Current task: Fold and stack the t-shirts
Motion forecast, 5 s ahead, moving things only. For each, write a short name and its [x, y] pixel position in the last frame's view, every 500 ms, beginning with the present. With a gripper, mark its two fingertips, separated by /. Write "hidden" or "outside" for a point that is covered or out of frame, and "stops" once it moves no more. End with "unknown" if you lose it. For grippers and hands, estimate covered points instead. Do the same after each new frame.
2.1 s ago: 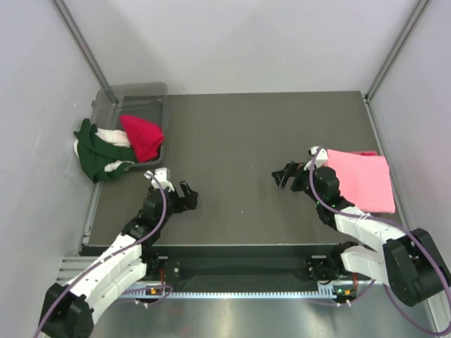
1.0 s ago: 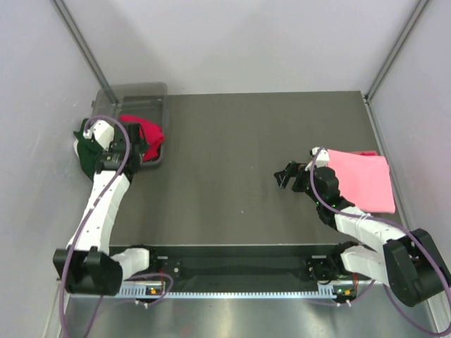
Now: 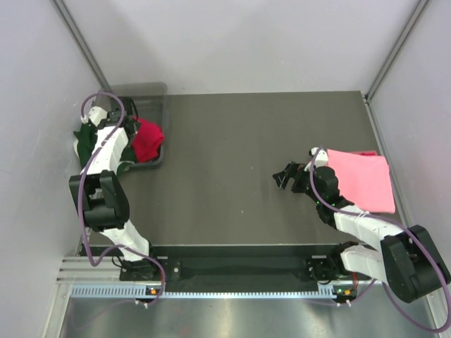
white t-shirt with green sleeves: [102, 150] [103, 148] [104, 144] [107, 151] [113, 151] [113, 151] [113, 150] [115, 147] [119, 139] [150, 121] [211, 96]
clear plastic bin: [129, 125] [130, 125] [132, 125] [135, 131] [139, 128] stops
crumpled red t-shirt: [143, 137] [143, 135] [142, 132] [146, 139] [152, 137] stops
robot's left gripper: [119, 152]/[130, 132] [103, 168]/[107, 152] [97, 155]/[98, 153] [104, 167]/[104, 165] [110, 172]/[112, 165] [103, 170]/[107, 155] [100, 163]/[100, 162] [99, 155]/[99, 154] [93, 132]/[93, 131] [175, 75]/[175, 74] [198, 3]/[198, 2]
robot's right gripper: [275, 174]/[294, 175] [274, 175]/[293, 176] [274, 174]/[292, 175] [273, 174]/[292, 175] [273, 175]/[291, 176] [273, 175]/[292, 176] [273, 175]/[291, 176] [273, 175]/[291, 176] [273, 175]/[291, 176] [276, 171]/[295, 172] [283, 167]/[303, 170]

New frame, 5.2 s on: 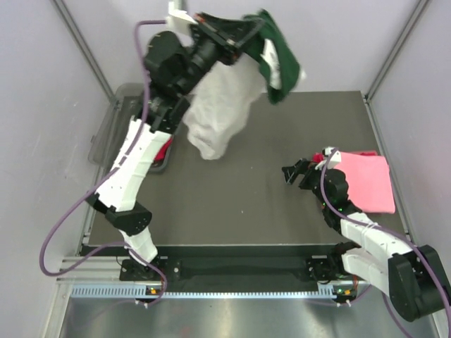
white t-shirt with green sleeves: [240, 84] [291, 118] [235, 163] [227, 165] [223, 166] [223, 167] [224, 173] stops
folded pink t-shirt: [359, 182] [359, 182] [359, 182] [359, 182] [359, 182] [359, 182] [359, 182] [360, 182] [372, 187] stops
folded red t-shirt: [350, 180] [350, 180] [350, 180] [350, 180] [350, 180] [350, 180] [350, 180] [351, 181] [364, 185] stops
robot's left gripper: [259, 20]/[259, 19] [262, 50]/[263, 49] [191, 145]/[192, 144] [171, 157]/[172, 156] [166, 164]/[167, 164] [167, 167]/[168, 167] [157, 165]/[158, 165] [154, 166]/[155, 166] [155, 168]/[155, 167] [158, 170]/[159, 170] [159, 171]/[160, 171]
robot's right gripper: [284, 167]/[304, 169] [292, 168]/[312, 171] [294, 168]/[314, 171] [283, 175]/[295, 177] [280, 174]/[287, 175] [295, 166]/[295, 166] [295, 189]/[309, 191] [303, 179]/[306, 180] [330, 175]/[333, 177] [305, 170]/[317, 175] [279, 168]/[291, 170]

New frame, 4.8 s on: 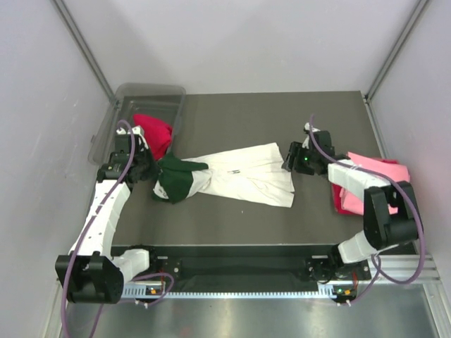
robot's left gripper: [159, 171]/[160, 171] [159, 171]/[159, 171] [159, 171]/[159, 171] [158, 171]/[158, 171] [152, 171]/[153, 171] [148, 173]/[164, 168] [161, 181]/[183, 176] [181, 174]/[201, 171] [187, 173]/[201, 171] [193, 174]/[193, 174] [186, 163]/[186, 163]
robot's right gripper: [283, 166]/[295, 169] [276, 163]/[288, 165] [274, 160]/[282, 161] [281, 150]/[281, 150] [296, 142]/[297, 142] [305, 142]/[305, 142] [309, 154]/[309, 154] [307, 156]/[307, 156] [306, 155]/[306, 155] [306, 157]/[306, 157] [304, 159]/[304, 159]

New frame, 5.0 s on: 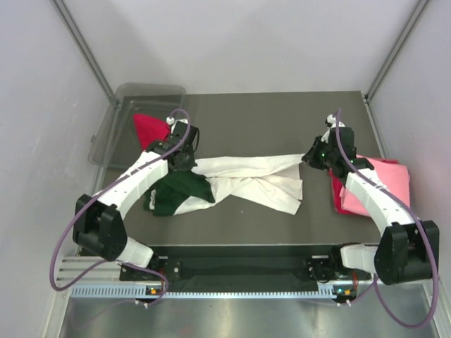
white t-shirt with green sleeves: [225, 183] [221, 160] [224, 157] [236, 184] [234, 186] stops
robot's left gripper: [187, 165]/[187, 165] [139, 103]/[139, 103] [97, 115]/[97, 115] [143, 125]/[143, 125] [155, 127]/[155, 127] [154, 150]/[154, 150] [156, 160]/[156, 160] [154, 158]/[154, 158] [152, 155]/[152, 155] stops
robot's right gripper: [304, 158]/[304, 158] [316, 126]/[316, 126] [345, 121]/[345, 121] [316, 135]/[317, 135] [300, 123]/[317, 130] [297, 189]/[312, 195] [288, 220]/[299, 224] [286, 225]/[288, 226] [277, 208]/[287, 210] [281, 219]/[292, 222] [282, 234]/[290, 235]

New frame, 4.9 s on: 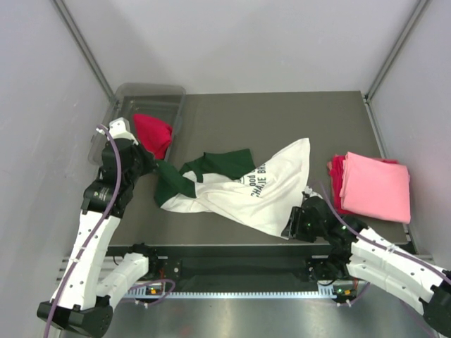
white t-shirt with green sleeves: [234, 187] [234, 187] [230, 175] [221, 142] [196, 151] [230, 188] [229, 124] [180, 100] [167, 176] [222, 157] [233, 97]
robot's left gripper: [152, 155]/[152, 155] [152, 155]/[152, 155] [149, 151]/[149, 151] [119, 71]/[119, 71] outside [94, 29]/[94, 29] outside outside outside [136, 6]/[136, 6] outside
robot's right gripper: [283, 234]/[292, 235] [283, 233]/[284, 233] [292, 205]/[292, 205] [316, 116]/[316, 116] [378, 122]/[378, 122] [358, 105]/[358, 105] [352, 68]/[352, 68] [343, 83]/[343, 83] [367, 115]/[367, 115] [336, 101]/[336, 101] [350, 66]/[350, 66]

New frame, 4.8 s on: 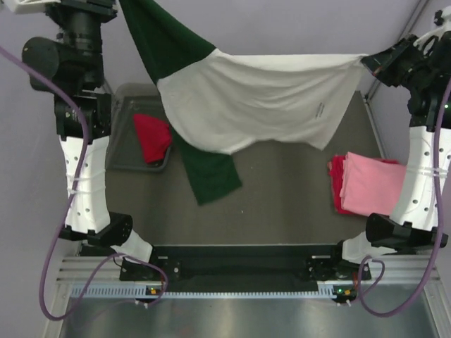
white t-shirt with green sleeves: [230, 97] [236, 97] [238, 136] [239, 149] [239, 162] [237, 166] [237, 168] [237, 165] [238, 162] [238, 161] [238, 165]
robot's left gripper: outside [166, 38]/[166, 38] [140, 110]/[140, 110] [161, 160]/[161, 160] [155, 173]/[155, 173] [155, 170]/[155, 170] [164, 158]/[164, 158] [162, 146]/[162, 146] [159, 136]/[159, 136] [170, 154]/[170, 154] [187, 170]/[187, 170]
robot's right gripper: [362, 60]/[362, 60] [330, 111]/[330, 112] [341, 145]/[341, 145] [343, 173]/[343, 173] [339, 189]/[339, 189] [326, 200]/[326, 200] [324, 202]/[324, 202] [326, 199]/[326, 199] [330, 186]/[330, 186] [332, 192]/[332, 192] [327, 197]/[327, 198]

